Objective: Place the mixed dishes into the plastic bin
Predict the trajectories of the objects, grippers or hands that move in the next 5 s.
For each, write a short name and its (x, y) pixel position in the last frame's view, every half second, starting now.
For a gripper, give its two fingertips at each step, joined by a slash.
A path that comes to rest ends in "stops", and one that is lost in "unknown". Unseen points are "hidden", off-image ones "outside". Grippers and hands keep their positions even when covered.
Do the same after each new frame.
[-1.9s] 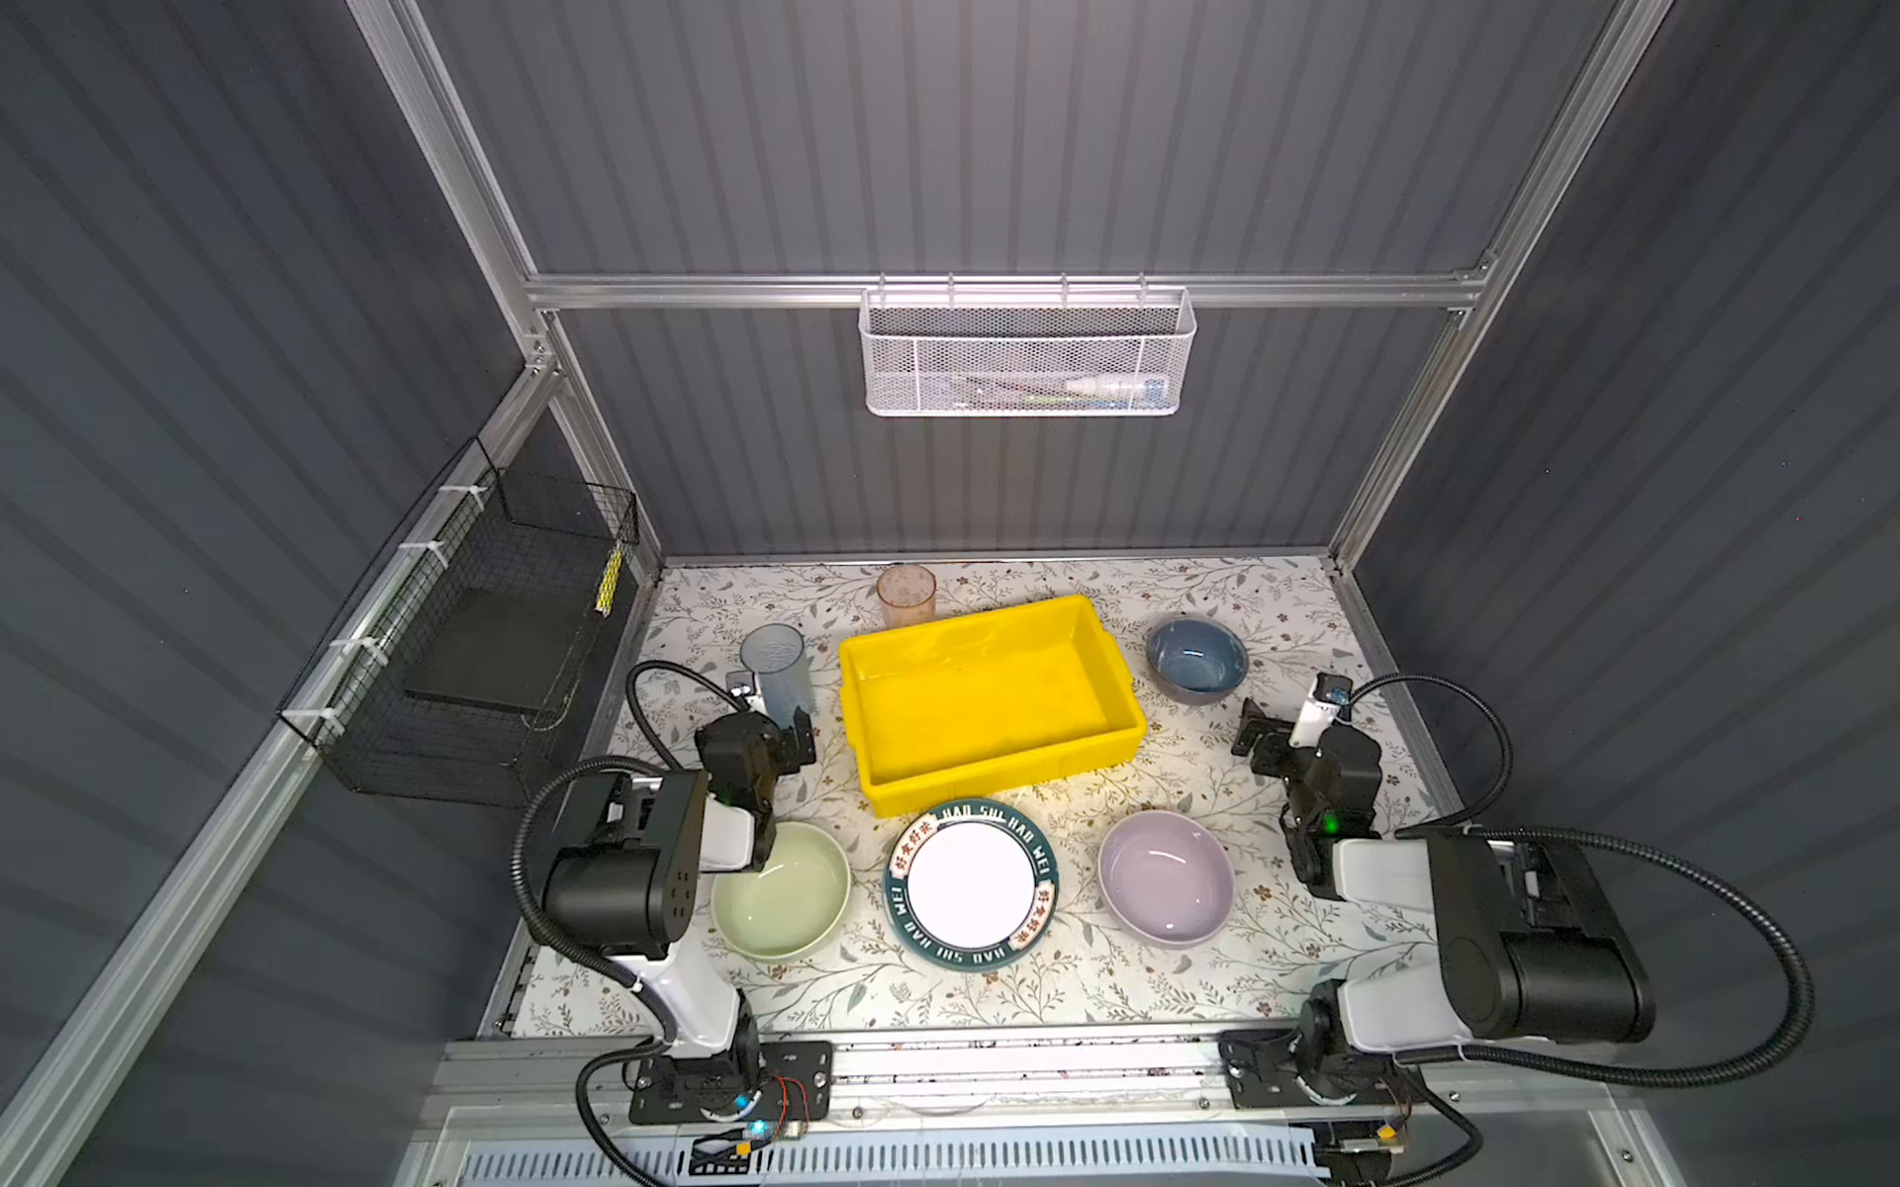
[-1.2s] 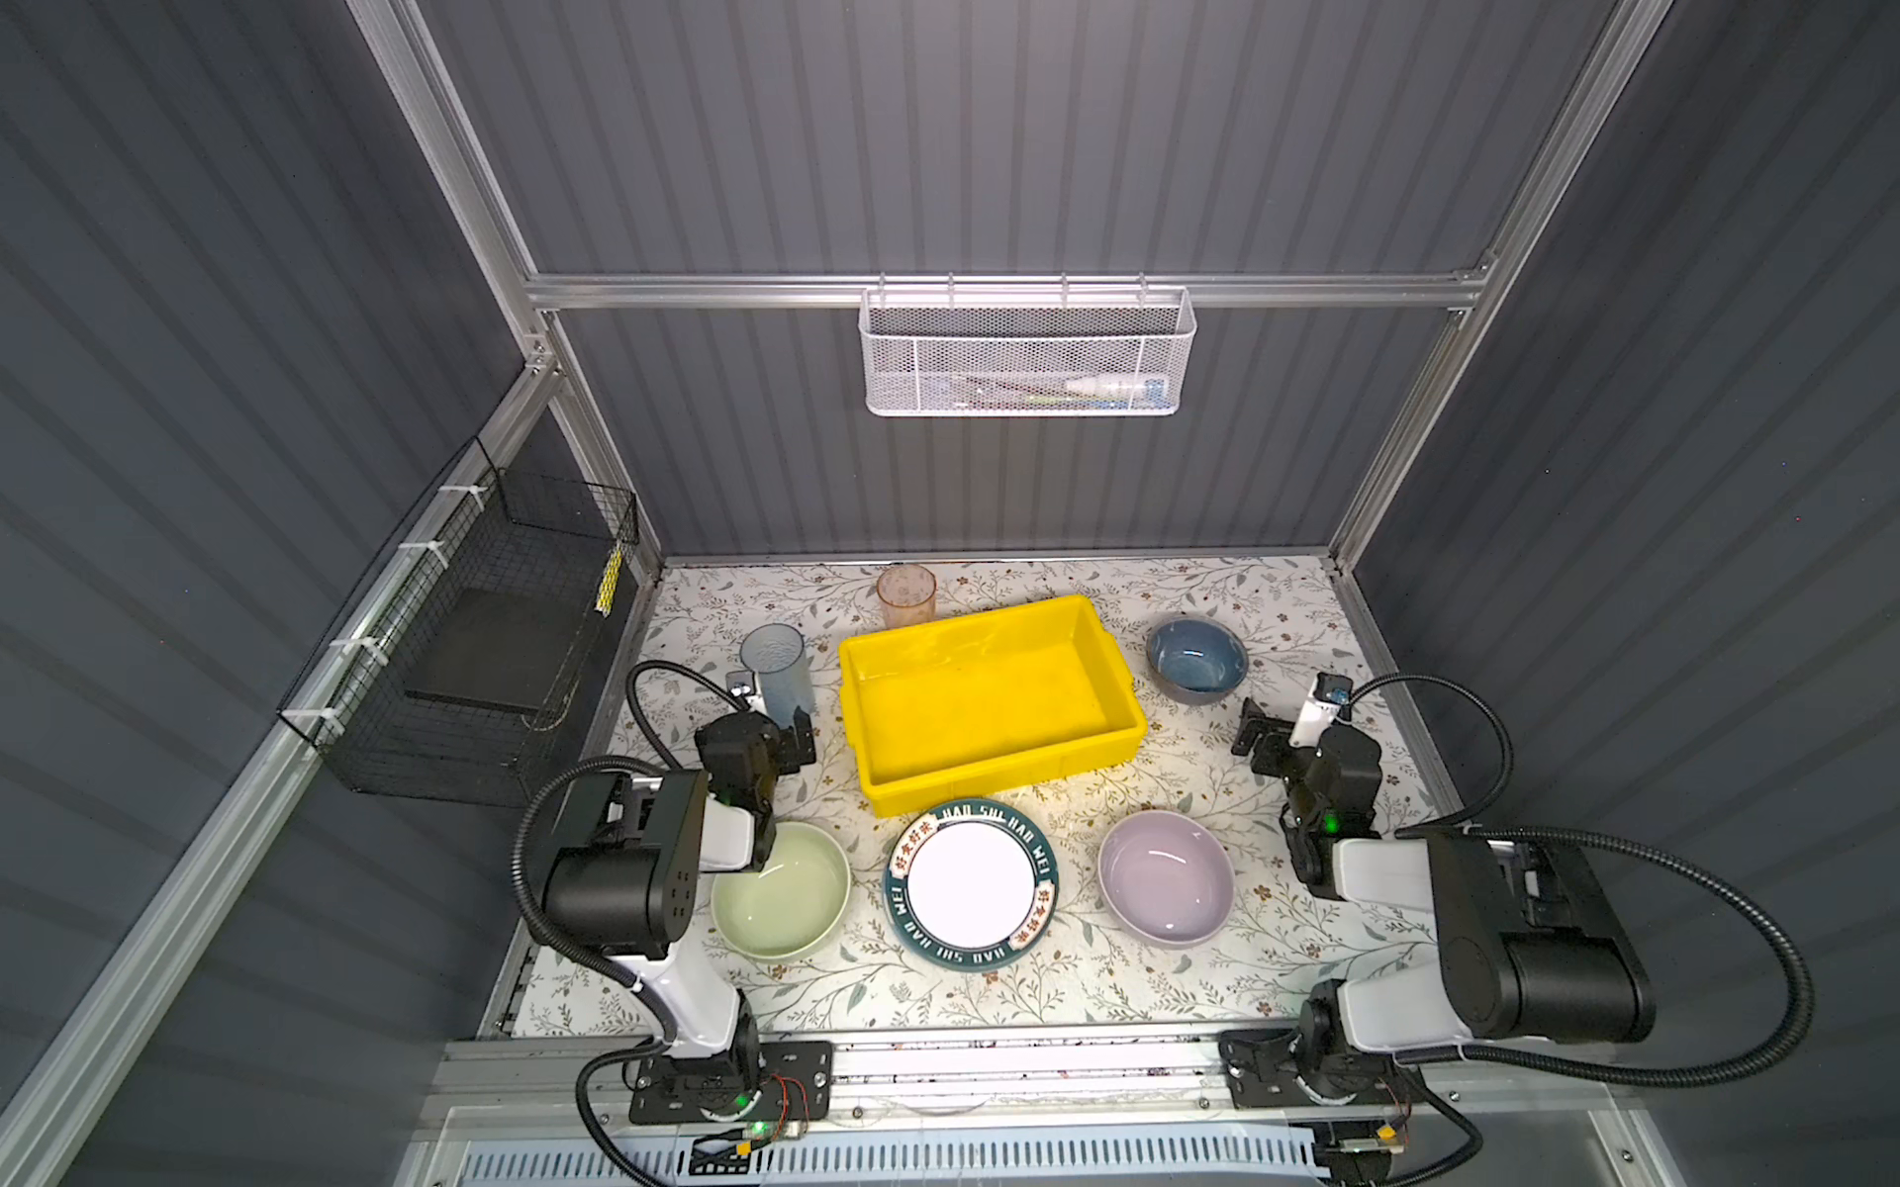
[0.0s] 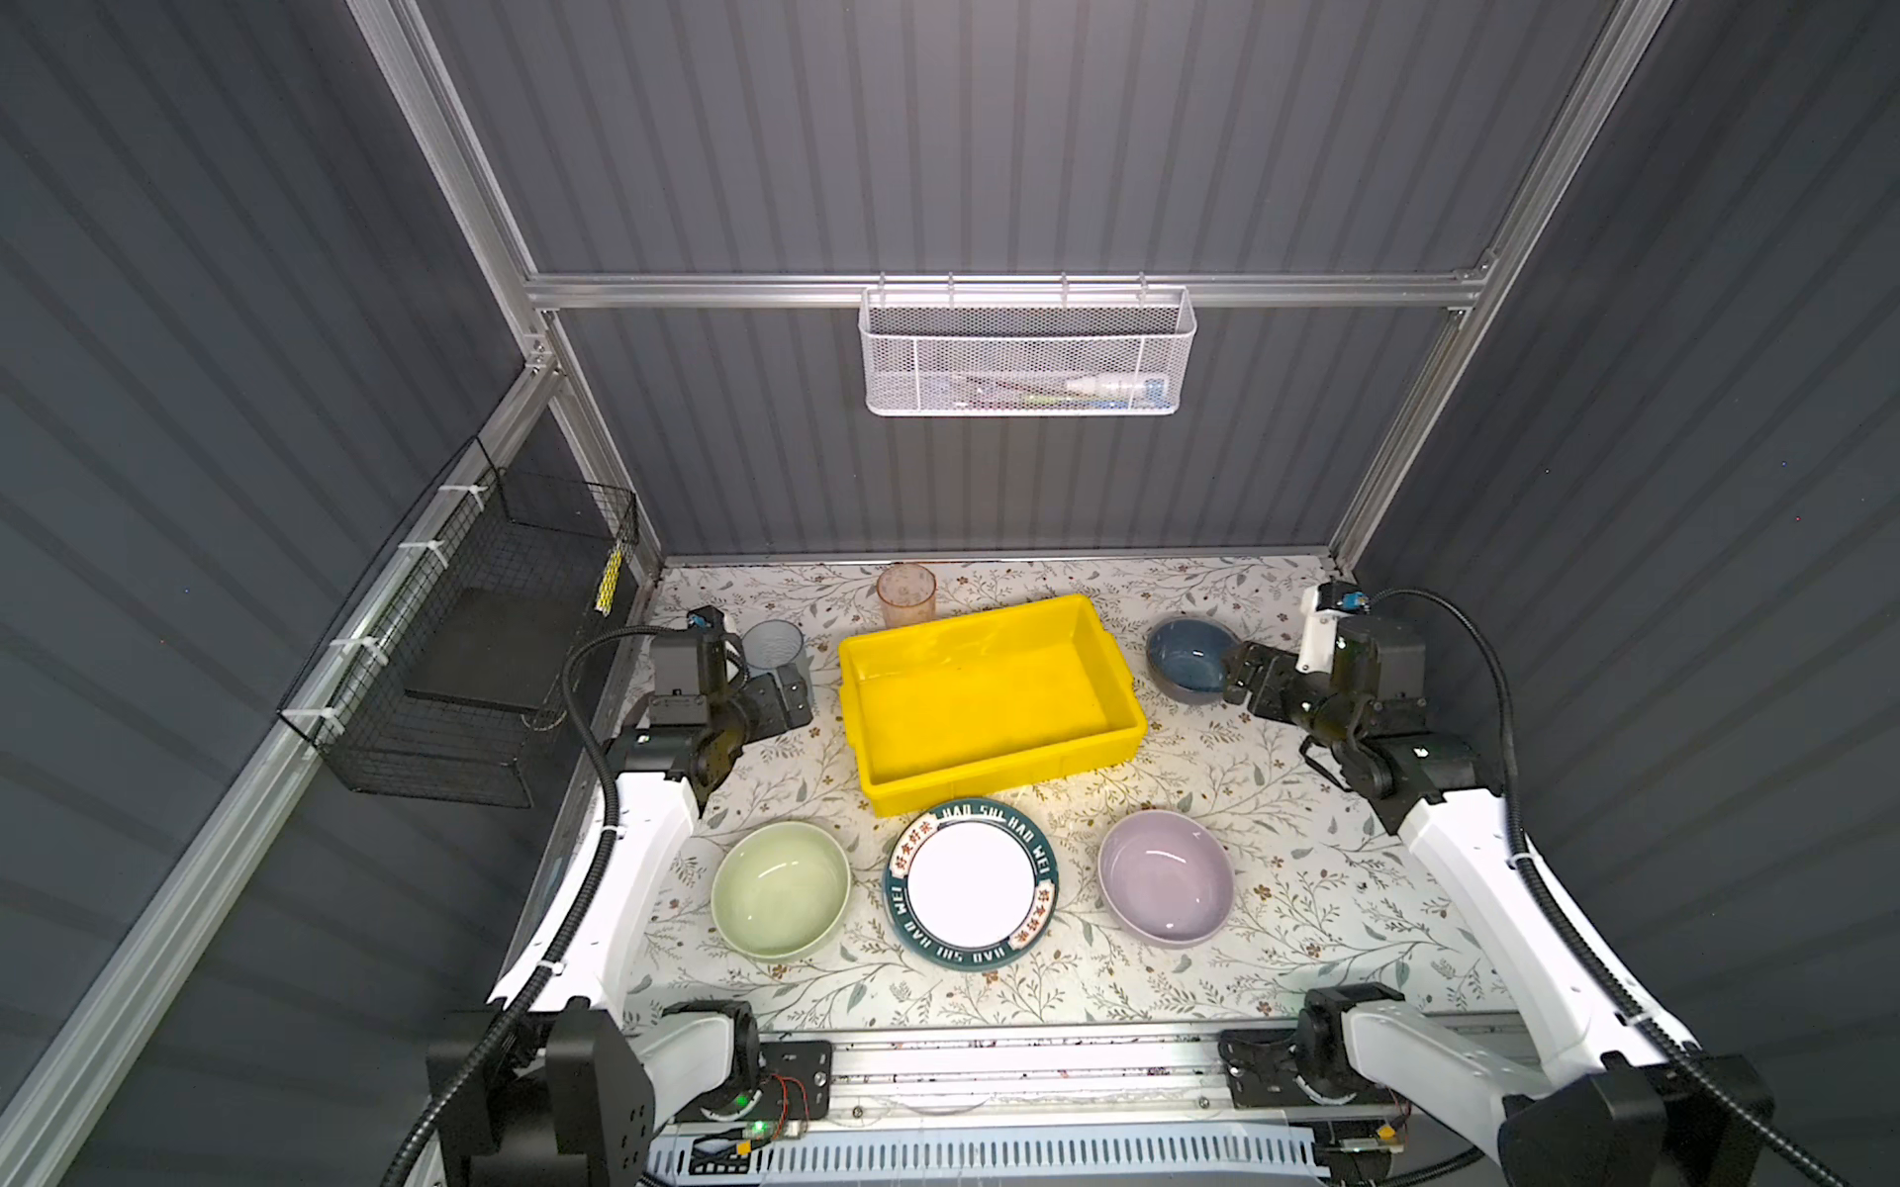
robot's left gripper: (732, 706)/(804, 685) (821, 767)/(880, 749) (854, 836)/(899, 823) (878, 874)/(915, 868) (879, 875)/(906, 872) (888, 873)/(905, 872) (889, 872)/(900, 871) (891, 871)/(899, 871) stops
robot's right gripper: (1223, 655)/(1289, 671) (1126, 724)/(1172, 724) (1082, 790)/(1121, 788) (1056, 808)/(1090, 808) (1049, 824)/(1079, 824) (1037, 844)/(1061, 843) (1027, 843)/(1047, 843) (1034, 851)/(1054, 851) stops

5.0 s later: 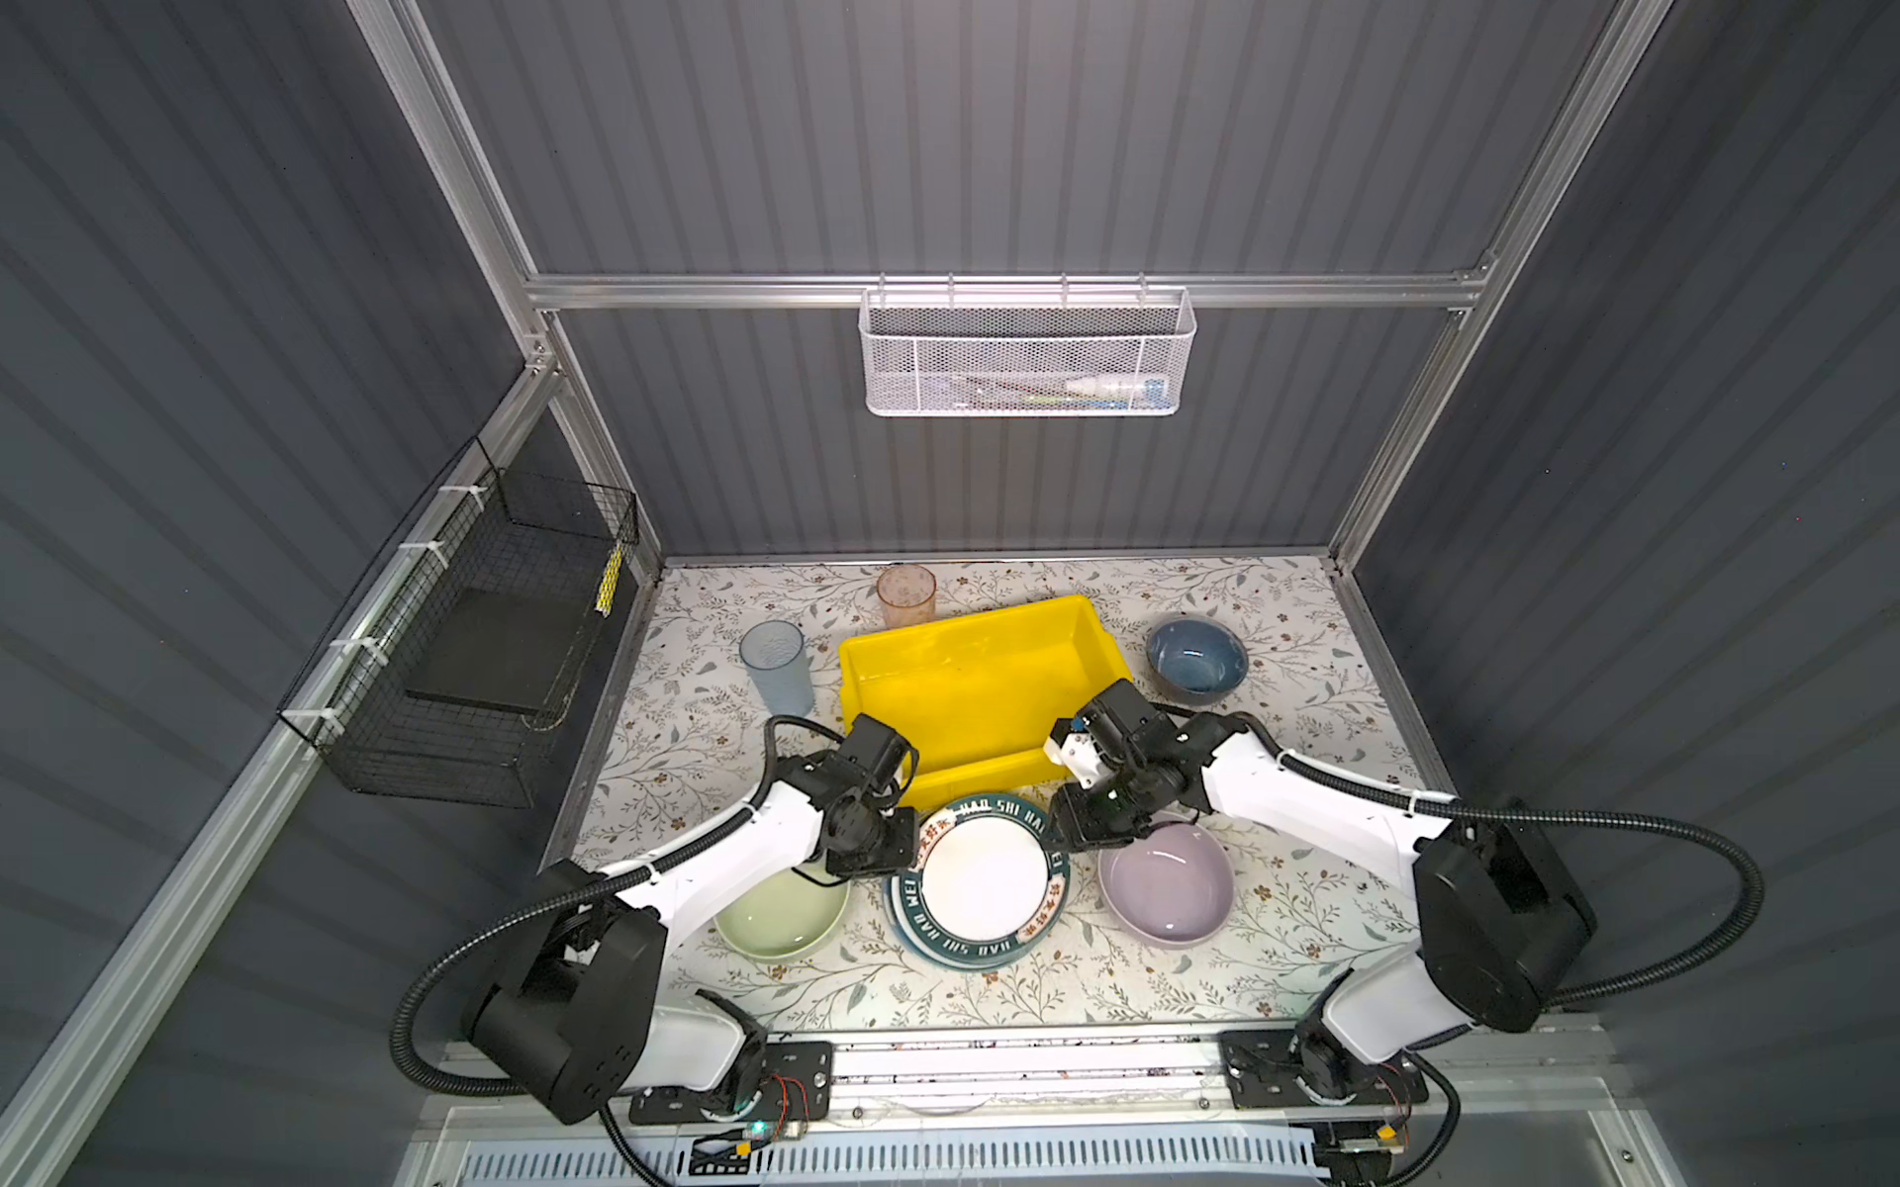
white plate with green lettered rim: (983, 875) (983, 875) (983, 874) (980, 872) (978, 873) (985, 876) (991, 872) (1002, 836) (1010, 763) (999, 704) (979, 688)
robot's left gripper: (903, 865)/(908, 864) (903, 864)/(908, 864) (902, 864)/(907, 864) (900, 864)/(905, 864) (901, 864)/(905, 864) (901, 864)/(907, 864) (885, 860)/(904, 858) (870, 810)/(900, 808) (838, 776)/(863, 771) stops
robot's right gripper: (1042, 847)/(1064, 844) (1048, 848)/(1062, 846) (1045, 845)/(1063, 844) (1041, 841)/(1055, 841) (1026, 837)/(1034, 838) (1039, 845)/(1042, 846) (1050, 845)/(1053, 846) (1062, 808)/(1065, 808) (1074, 725)/(1077, 725) (1055, 684)/(1059, 684) (1032, 668)/(1035, 668)

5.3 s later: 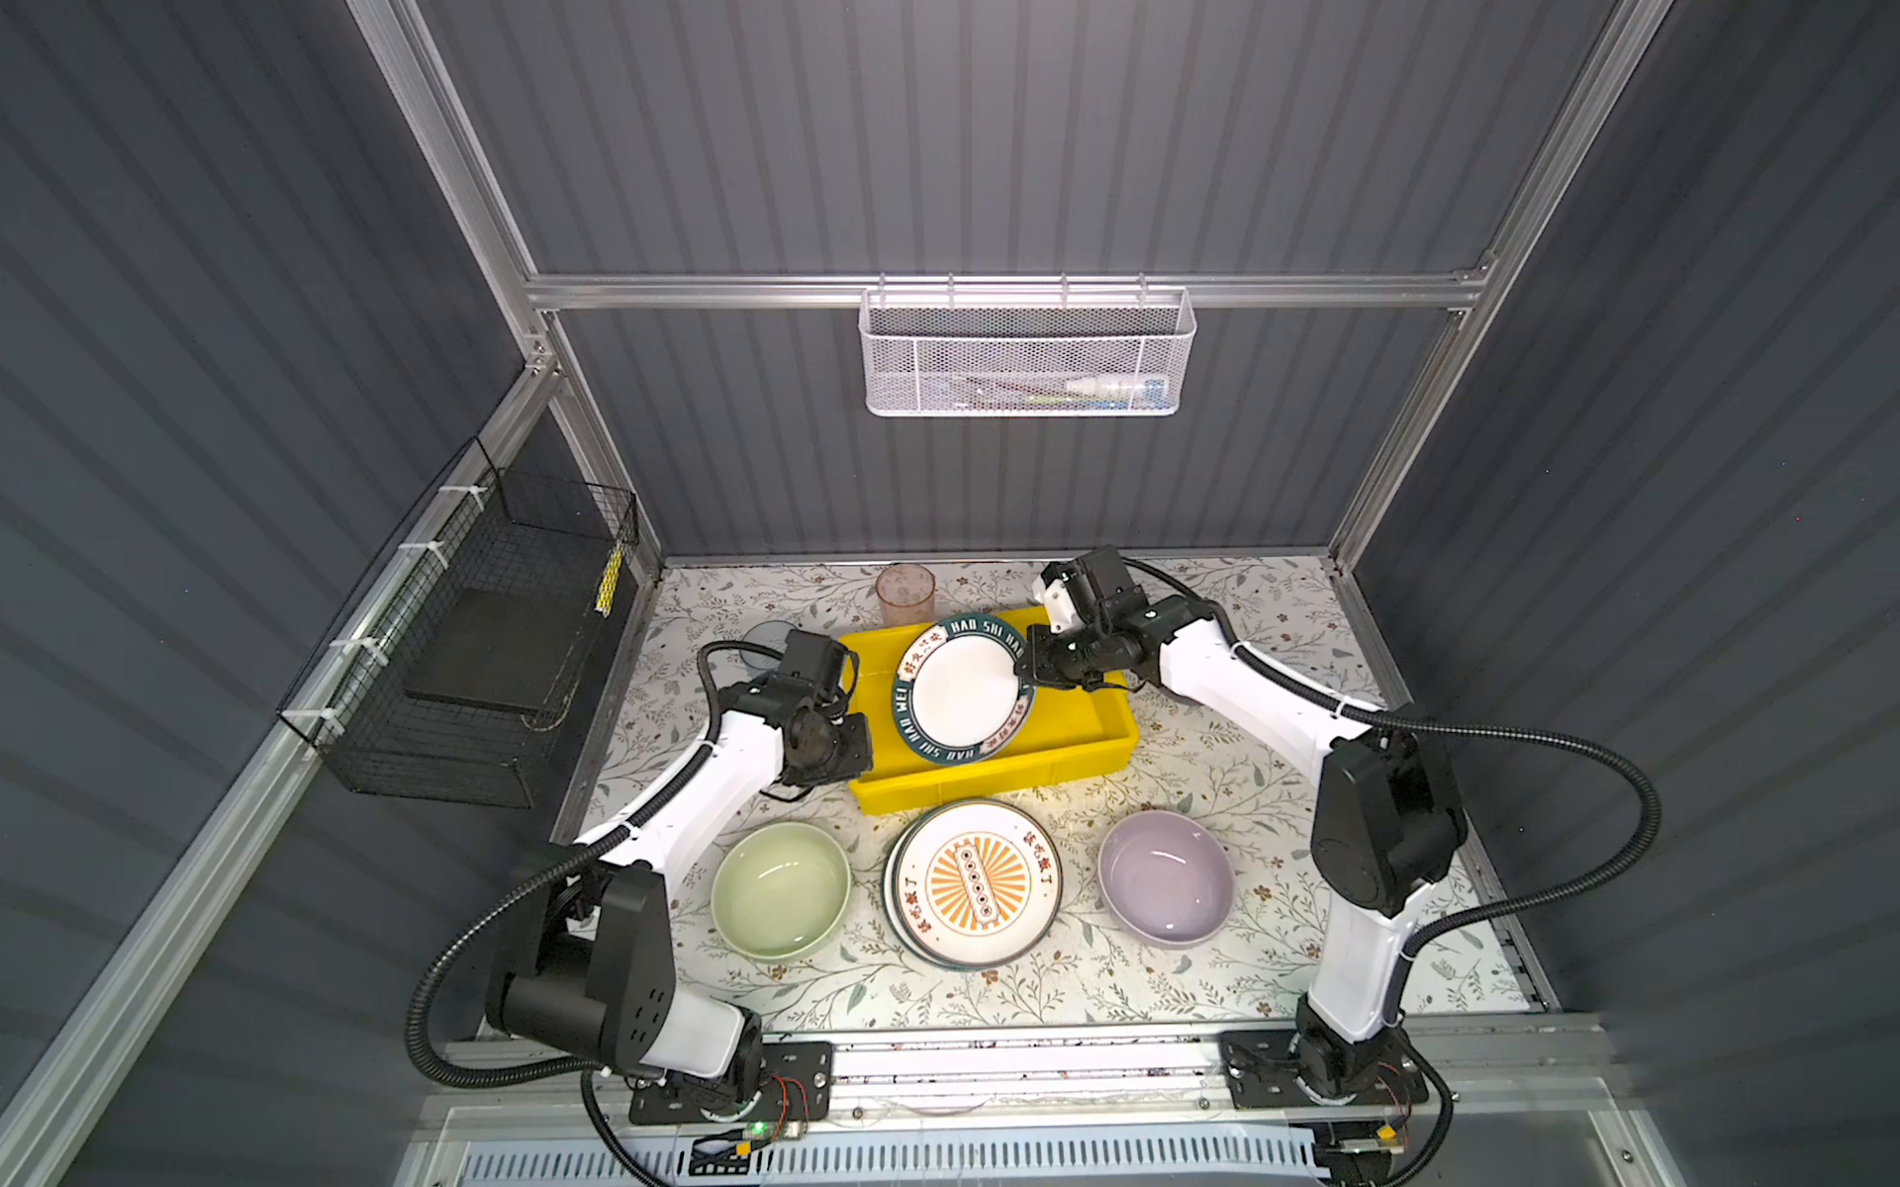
white plate with green lettered rim: (965, 688) (944, 707) (935, 715) stops
robot's left gripper: (849, 764)/(860, 762) (852, 763)/(863, 761) (855, 763)/(866, 761) (855, 762)/(867, 760) (858, 762)/(869, 760) (858, 762)/(870, 759) (857, 760)/(872, 757) (843, 750)/(875, 745) (858, 773)/(887, 768) (889, 846)/(914, 845) (887, 871)/(907, 868)
robot's right gripper: (1014, 671)/(1017, 671) (995, 686)/(998, 687) (981, 704)/(984, 704) (972, 705)/(988, 708) (966, 706)/(995, 708) (972, 720)/(1010, 721) (974, 720)/(1018, 718) (982, 686)/(1031, 684) (1037, 742)/(1083, 739) (1046, 794)/(1084, 793) (1038, 812)/(1073, 812)

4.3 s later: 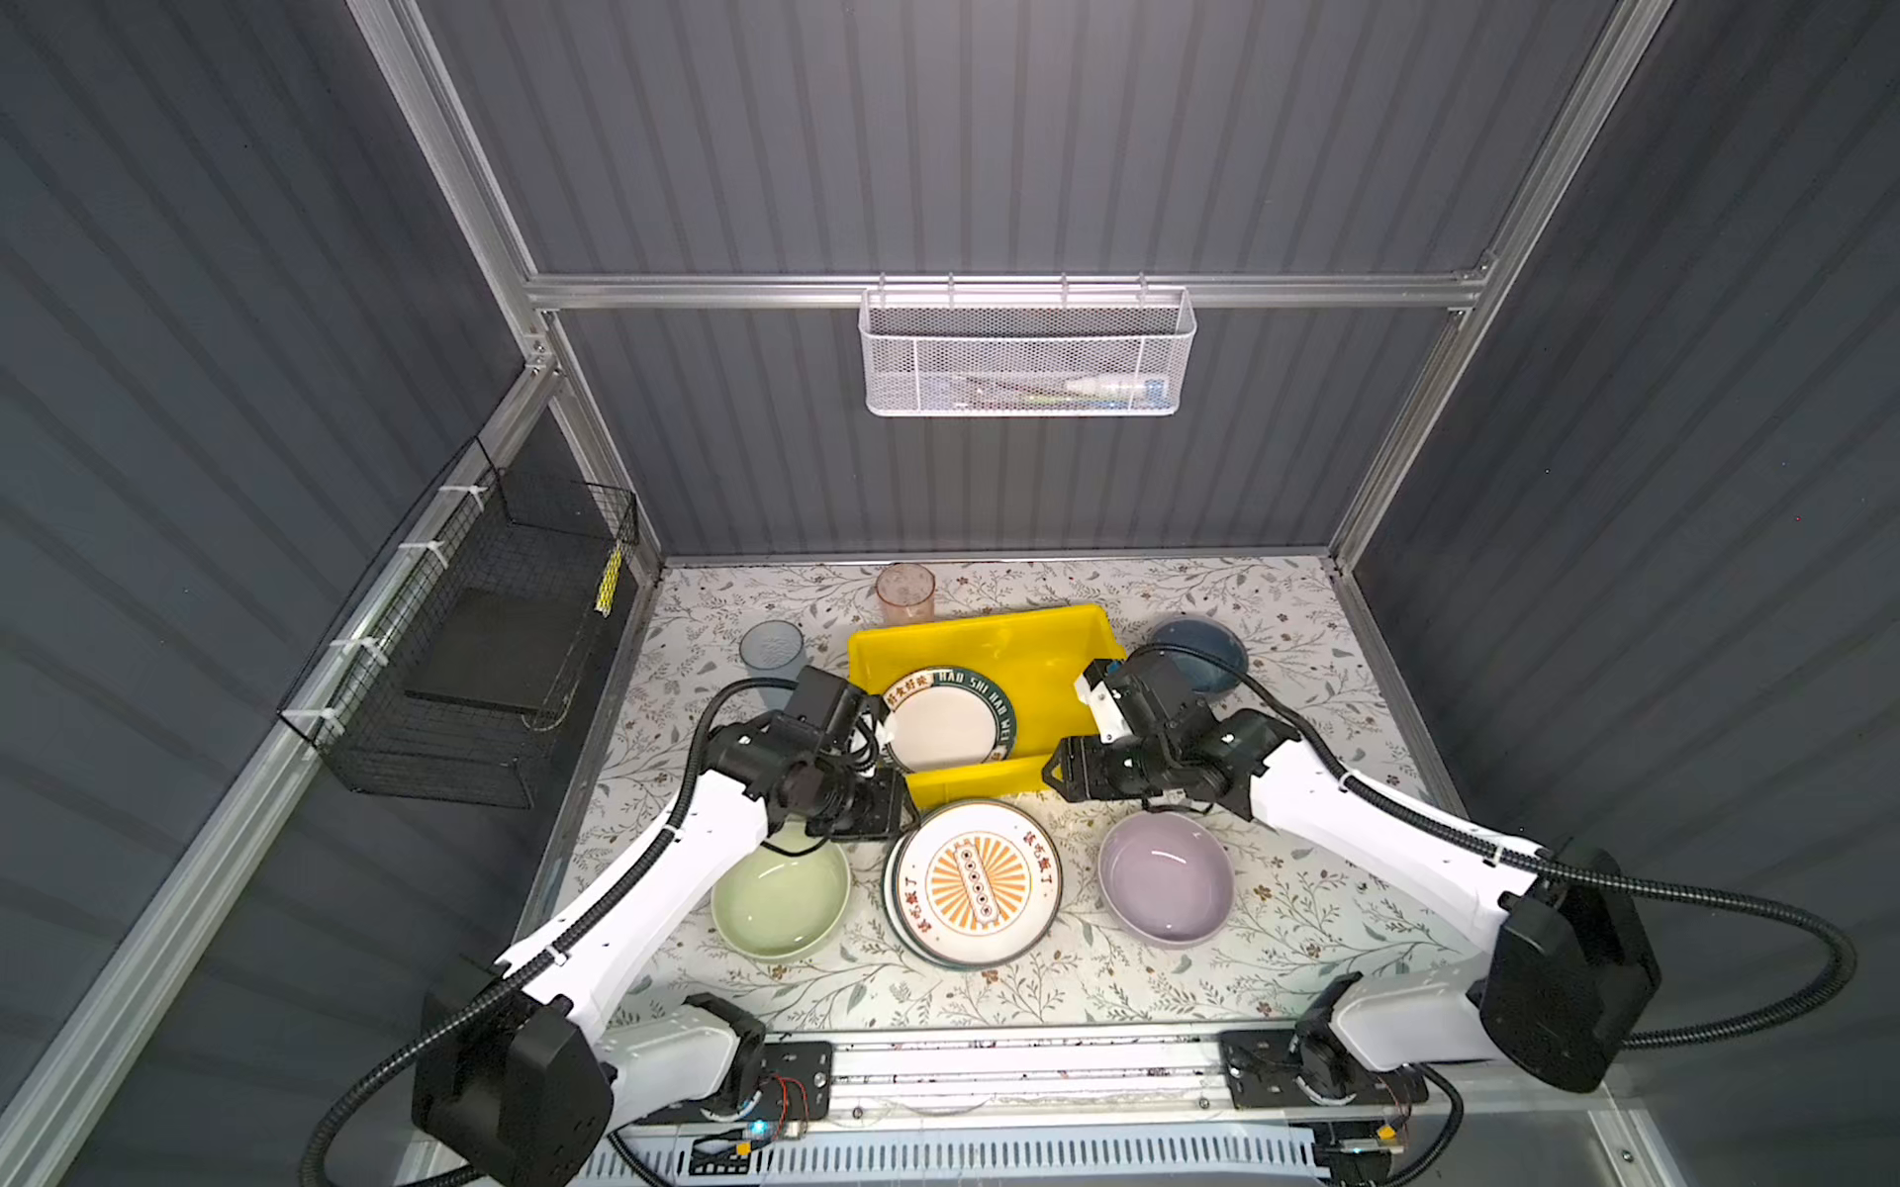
robot's left gripper: (890, 823)/(917, 822) (885, 870)/(908, 867) (888, 873)/(907, 870) (890, 873)/(908, 869) (894, 866)/(911, 862) (895, 861)/(911, 859) stops
robot's right gripper: (1044, 776)/(1085, 774) (1040, 805)/(1076, 805) (1034, 817)/(1068, 817) (1028, 830)/(1058, 829) (1025, 837)/(1054, 836) (1019, 841)/(1045, 841) (1018, 841)/(1043, 841) (1019, 837)/(1043, 838) (1019, 834)/(1039, 834) (1018, 828)/(1027, 828) (1033, 839)/(1036, 838)

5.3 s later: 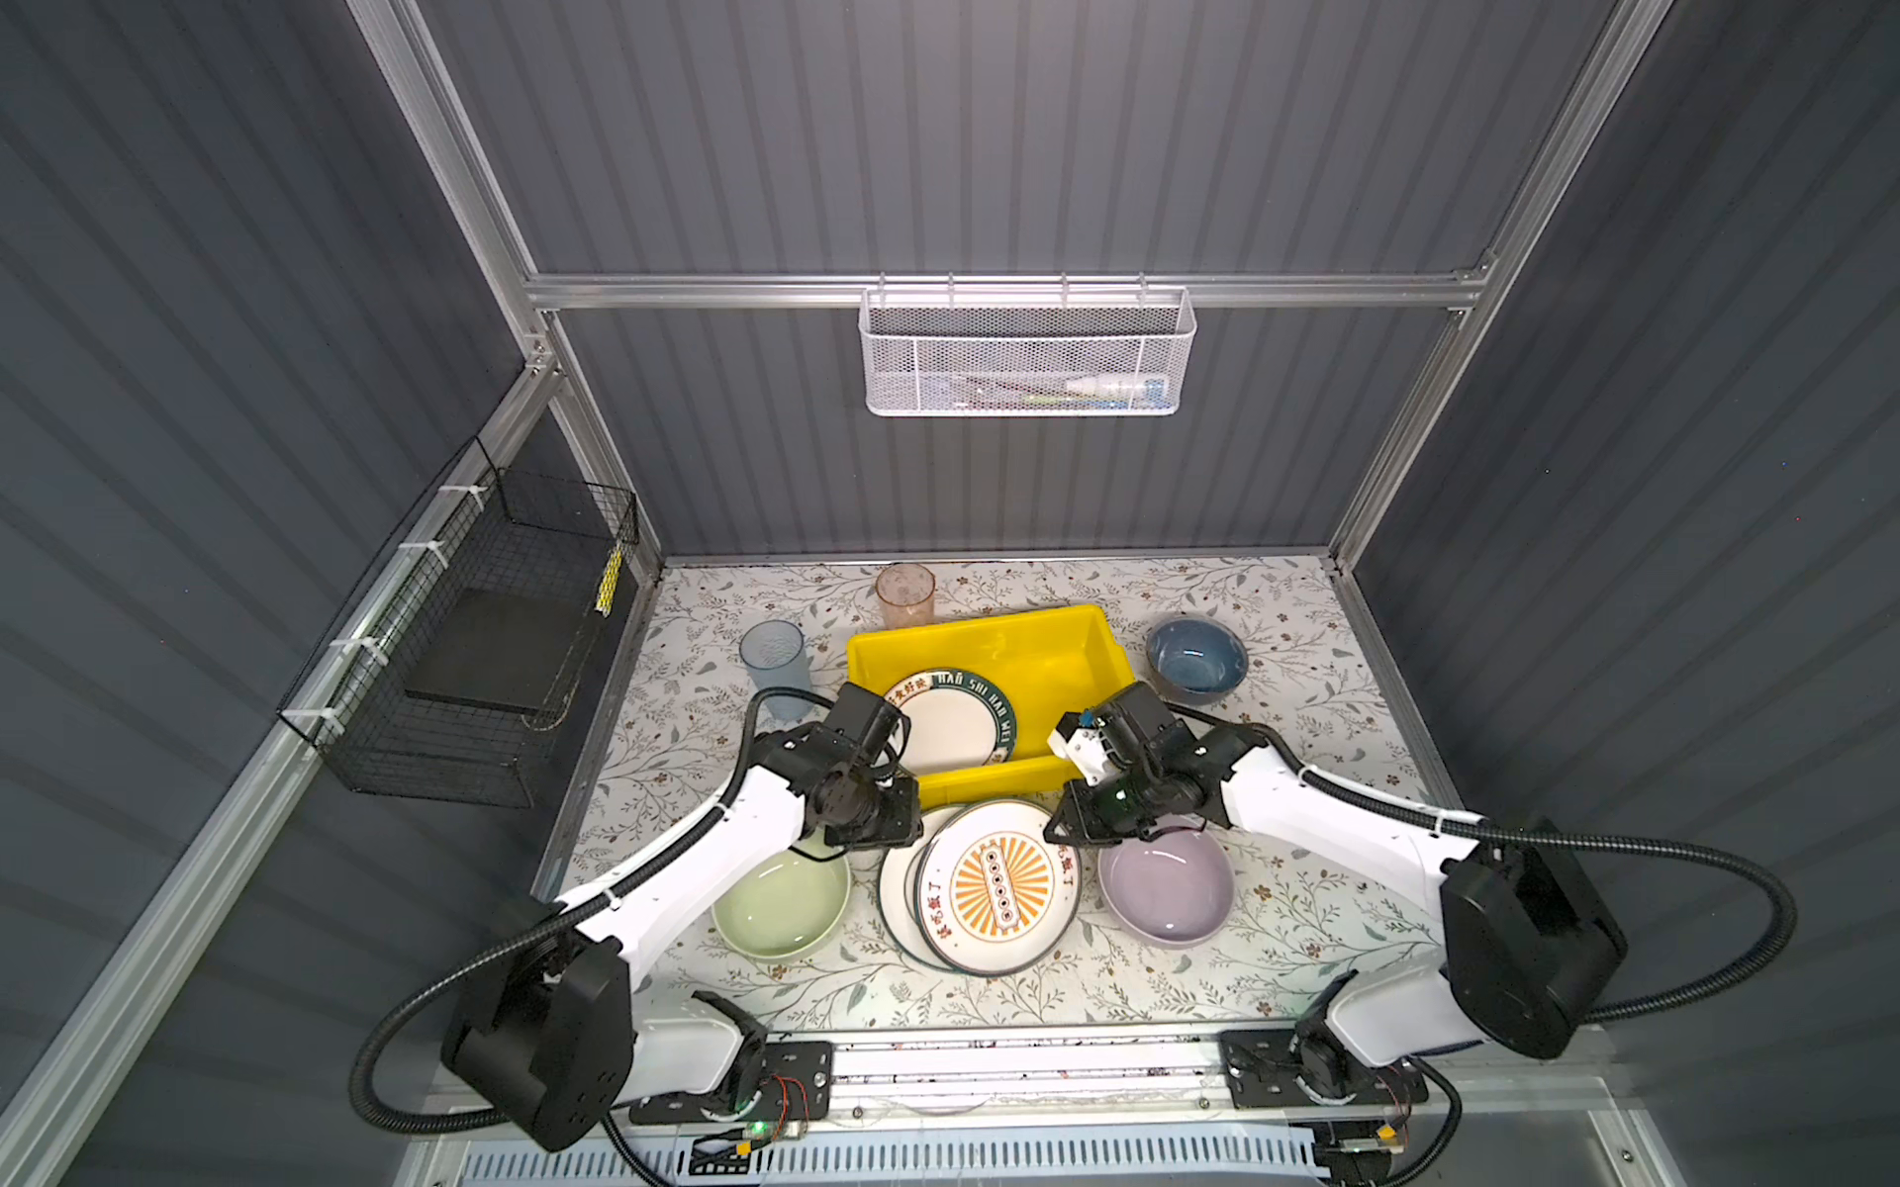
white plate with orange sunburst: (997, 884) (1024, 813) (1024, 740) (1006, 693) (979, 702) (958, 714) stops
robot's left gripper: (901, 834)/(922, 833) (854, 786)/(893, 783) (849, 766)/(877, 765) (849, 757)/(869, 754) (860, 768)/(871, 767) (862, 764)/(870, 763) (862, 764)/(870, 763) (863, 763)/(870, 762) (864, 759)/(872, 759) (868, 753)/(875, 752) (856, 755)/(889, 751)
robot's right gripper: (1047, 838)/(1050, 837) (1082, 779)/(1084, 779) (1082, 692)/(1085, 692) (1055, 659)/(1058, 659) (1023, 679)/(1026, 679) (1002, 692)/(1007, 694) (990, 690)/(1009, 692) (991, 707)/(1021, 706) (988, 710)/(1022, 707) (985, 705)/(1019, 703) (1016, 679)/(1055, 676)

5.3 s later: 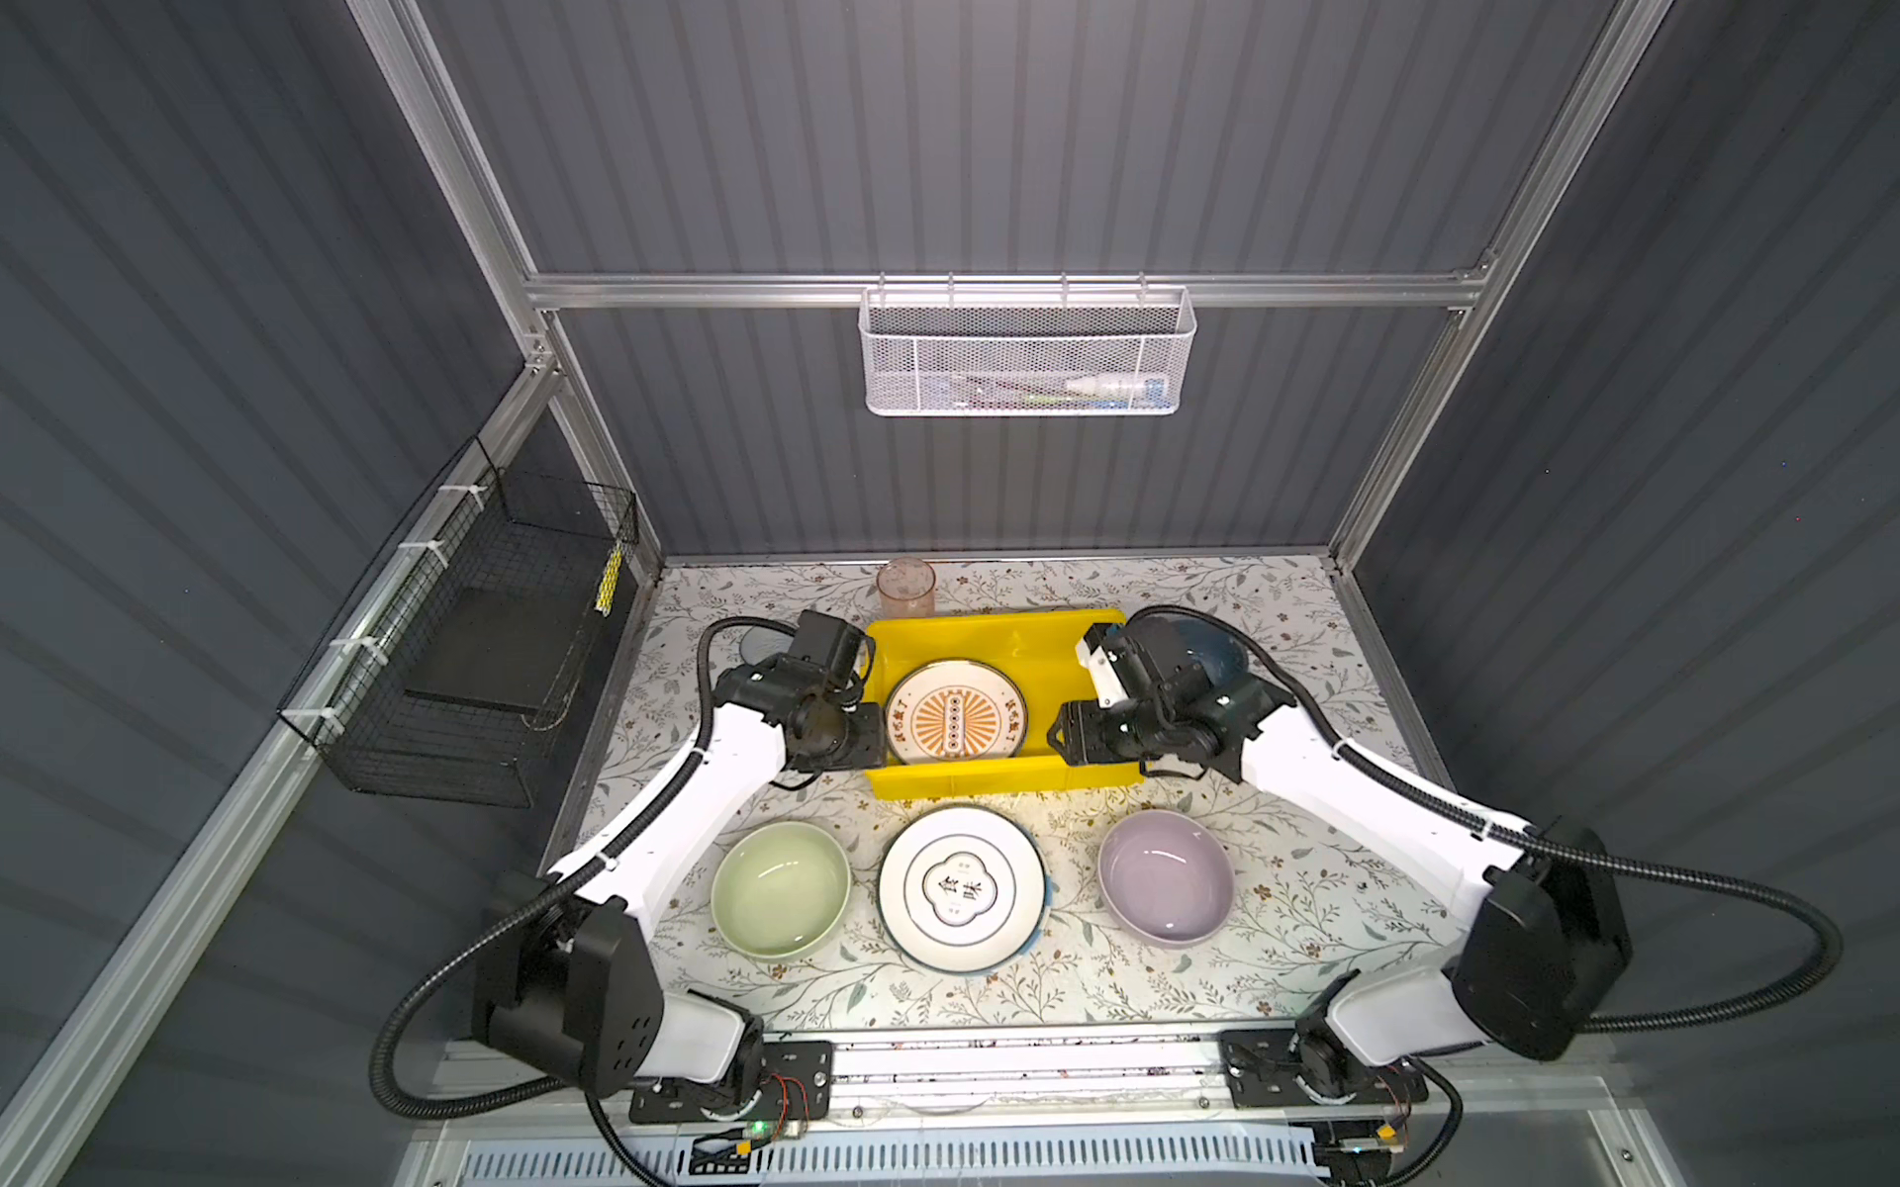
white plate with black emblem: (962, 887) (962, 887) (962, 887) (962, 887) (962, 887) (962, 887) (966, 886) (971, 885) (986, 877) (1013, 820) (1033, 721)
robot's left gripper: (843, 753)/(886, 750) (874, 827)/(914, 830) (871, 874)/(907, 876) (876, 871)/(906, 872) (880, 870)/(904, 870) (882, 867)/(903, 867) (885, 863)/(906, 864) (895, 862)/(916, 862) (882, 829)/(915, 830) (859, 804)/(900, 803) (848, 771)/(885, 768)
robot's right gripper: (1048, 739)/(1088, 736) (1050, 795)/(1088, 790) (1035, 841)/(1072, 837) (1026, 849)/(1056, 848) (1025, 863)/(1050, 862) (1019, 867)/(1039, 867) (1019, 871)/(1031, 872) (1020, 854)/(1024, 854) (1050, 851)/(1053, 851) (1081, 804)/(1084, 804) (1100, 700)/(1103, 700)

